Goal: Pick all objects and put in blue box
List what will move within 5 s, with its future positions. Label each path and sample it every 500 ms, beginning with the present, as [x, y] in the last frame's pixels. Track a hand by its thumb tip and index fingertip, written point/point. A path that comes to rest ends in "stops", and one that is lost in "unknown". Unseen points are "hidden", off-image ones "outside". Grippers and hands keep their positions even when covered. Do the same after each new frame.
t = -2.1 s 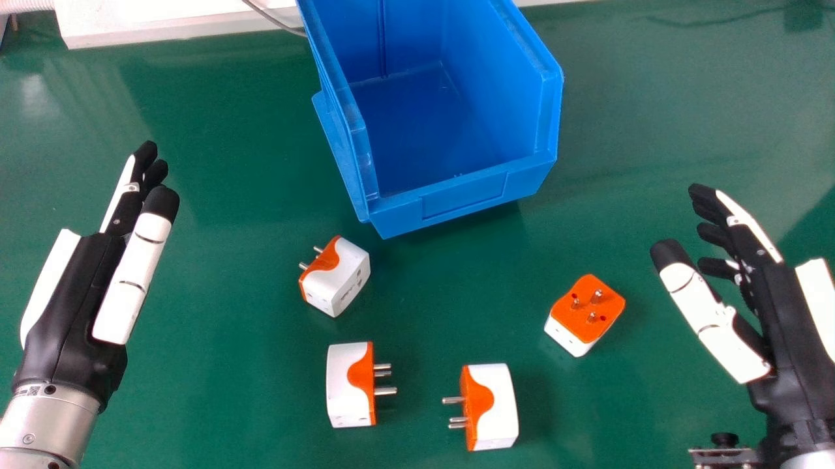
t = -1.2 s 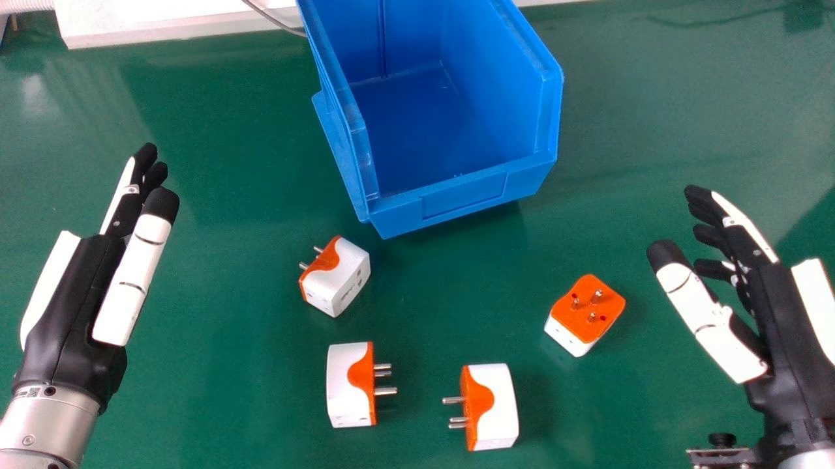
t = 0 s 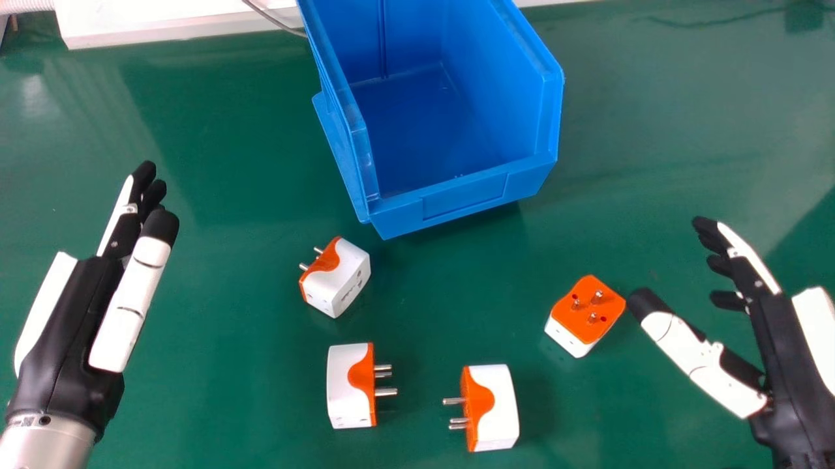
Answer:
right robot hand: [635, 297]/[697, 223] [611, 298]/[689, 217] [578, 294]/[661, 215] [554, 313]/[638, 231] [546, 330]/[628, 244] [542, 334]/[621, 244] [539, 339]/[614, 244] [540, 342]/[609, 243] [550, 343]/[608, 241] [559, 344]/[607, 239] [562, 344]/[607, 240]

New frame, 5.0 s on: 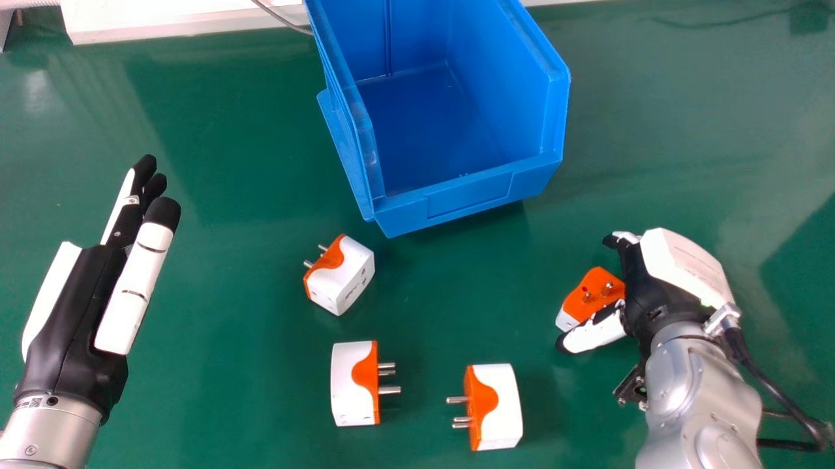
white and orange plug adapter: [592, 306] [592, 305] [600, 301] [595, 299] [594, 304] [594, 307] [594, 309] [593, 308] [591, 298] [578, 259] [538, 192]
left robot hand: [167, 205]/[147, 159] [167, 202]/[150, 154] [167, 196]/[150, 149] [167, 192]/[150, 147] [166, 188]/[150, 145] [166, 186]/[150, 143] [166, 184]/[149, 142] [165, 182]/[149, 140] stops
right robot hand: [562, 344]/[607, 240] [565, 343]/[604, 243] [583, 337]/[610, 252] [591, 347]/[607, 262] [591, 353]/[609, 268] [591, 355]/[610, 270] [590, 357]/[610, 272] [587, 357]/[611, 272] [576, 351]/[611, 265] [559, 316]/[600, 222] [526, 253]/[555, 149]

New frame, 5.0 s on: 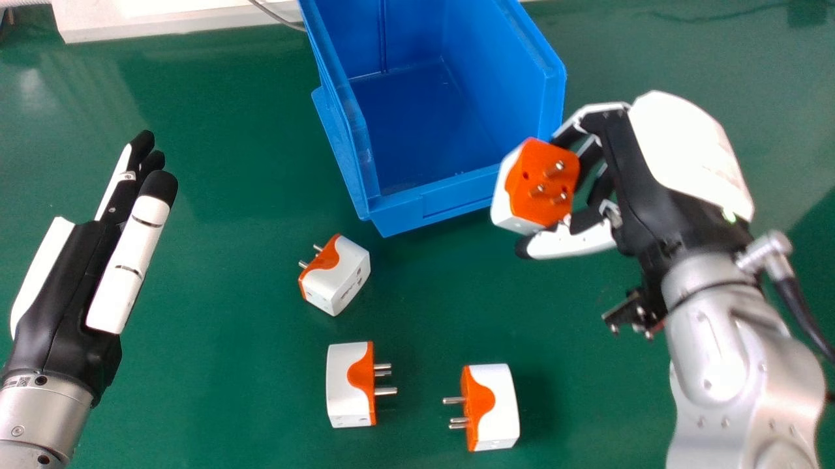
white and orange plug adapter: [535, 188] [488, 96] [456, 32] [439, 25] [413, 49] [404, 61] [396, 73] [407, 117] [399, 158] stops
left robot hand: [163, 177]/[145, 135] [160, 177]/[142, 135] [160, 181]/[142, 139] [168, 187]/[147, 143] [178, 185]/[159, 141] [182, 184]/[162, 141] [186, 183]/[166, 141] [187, 180]/[167, 139] [188, 176]/[168, 135] [188, 178]/[168, 138] [186, 181]/[165, 141]
right robot hand: [523, 249]/[552, 145] [487, 156]/[506, 50] [464, 90]/[471, 0] [451, 79]/[450, 1] [430, 101]/[423, 8] [422, 112]/[414, 16] [414, 123]/[404, 24] [420, 120]/[405, 17] [410, 118]/[402, 0] [412, 153]/[433, 12] [430, 284]/[485, 86]

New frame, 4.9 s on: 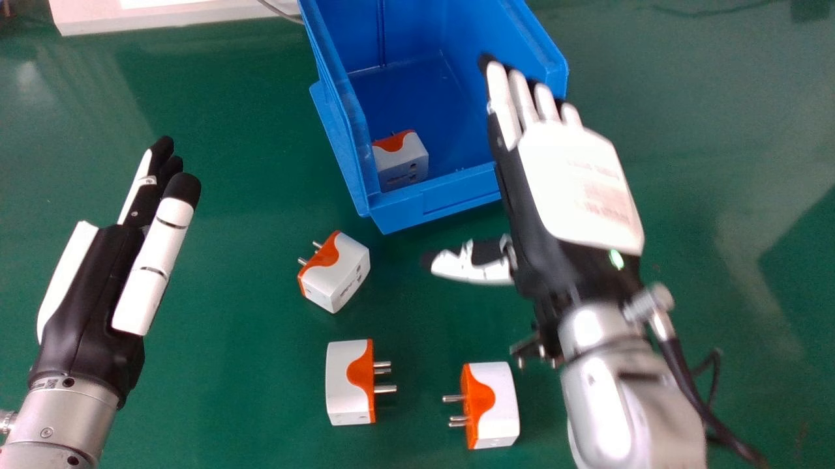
white and orange plug adapter: [488, 406] [488, 406] [488, 406] [488, 406] [488, 406] [488, 406] [488, 406] [488, 406] [483, 404] [476, 395] [481, 385]
left robot hand: [187, 180]/[166, 141] [183, 183]/[163, 142] [181, 186]/[161, 142] [180, 188]/[160, 142] [177, 183]/[159, 137] [177, 173]/[160, 130] [177, 165]/[160, 125] [177, 164]/[160, 126] [174, 162]/[157, 125] [168, 157]/[151, 121] [166, 155]/[149, 118]
right robot hand: [429, 262]/[487, 61] [435, 374]/[479, 185] [448, 436]/[474, 256] [466, 462]/[471, 290] [488, 467]/[466, 320] [492, 468]/[463, 339] [491, 468]/[455, 350] [481, 468]/[451, 349] [495, 453]/[453, 350] [491, 444]/[457, 348] [497, 433]/[463, 340]

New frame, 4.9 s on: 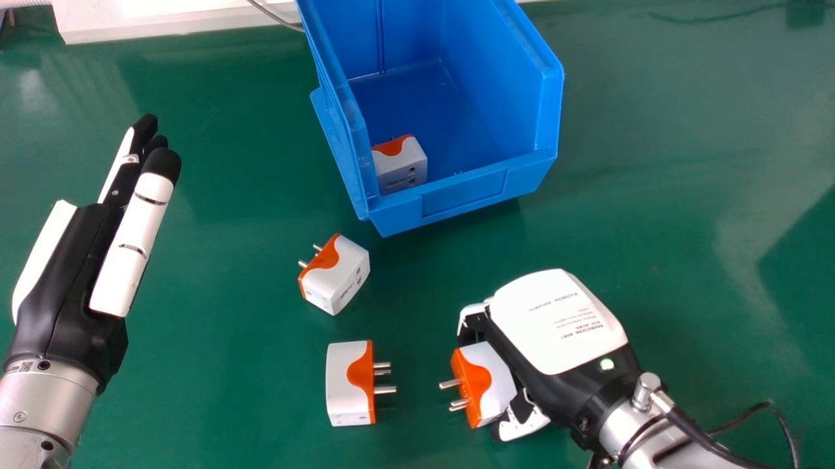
white and orange plug adapter: [481, 384] [480, 386] [483, 300] [457, 177] [443, 122] [438, 105] [420, 109] [409, 119] [395, 113] [378, 95] [361, 78]
left robot hand: [166, 155]/[149, 119] [167, 154]/[149, 116] [167, 151]/[150, 115] [166, 156]/[149, 120] [166, 162]/[149, 124] [167, 169]/[150, 130] [169, 176]/[151, 136] [170, 185]/[151, 142] stops
right robot hand: [498, 433]/[463, 340] [492, 436]/[462, 340] [488, 356]/[474, 248] [455, 233]/[449, 128] [442, 175]/[437, 75] [438, 155]/[431, 61] [422, 156]/[412, 66] [415, 163]/[397, 76] [418, 163]/[391, 63] [423, 154]/[388, 35] [428, 145]/[385, 6]

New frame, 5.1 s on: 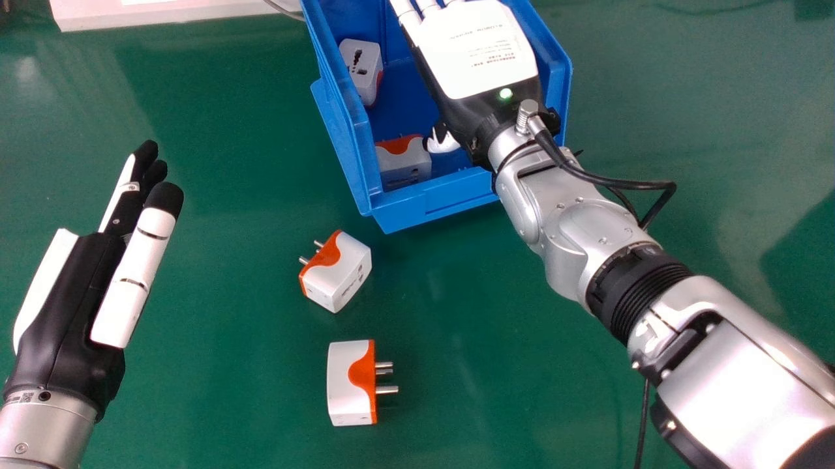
right robot hand: [429, 143]/[385, 0] [434, 154]/[408, 1] [427, 182]/[466, 4] [421, 267]/[496, 84] [411, 360]/[490, 183] [397, 416]/[457, 249] [369, 436]/[410, 279] [341, 456]/[364, 310] [335, 462]/[350, 324] [332, 455]/[340, 321] [330, 447]/[334, 319]

